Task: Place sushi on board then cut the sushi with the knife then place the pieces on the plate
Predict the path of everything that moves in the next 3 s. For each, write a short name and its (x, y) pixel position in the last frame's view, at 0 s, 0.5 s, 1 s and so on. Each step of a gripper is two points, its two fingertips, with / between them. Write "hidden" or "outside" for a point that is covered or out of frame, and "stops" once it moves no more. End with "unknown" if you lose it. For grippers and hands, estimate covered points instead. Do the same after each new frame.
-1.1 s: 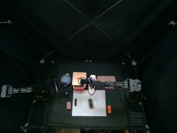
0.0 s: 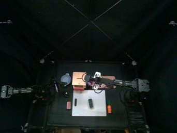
red plastic knife: (90, 84) (91, 85) (91, 87) (91, 90) (90, 95) stops
left gripper: (67, 83)/(67, 84) (68, 83)/(68, 84) (69, 83)/(69, 84) (73, 88)/(73, 89) (77, 94)/(77, 95) (80, 94)/(80, 96) (83, 94)/(83, 97)
right gripper: (92, 83)/(92, 84) (94, 84)/(94, 85) (95, 86)/(95, 87) (95, 89)/(95, 90) (95, 93)/(95, 94) stops

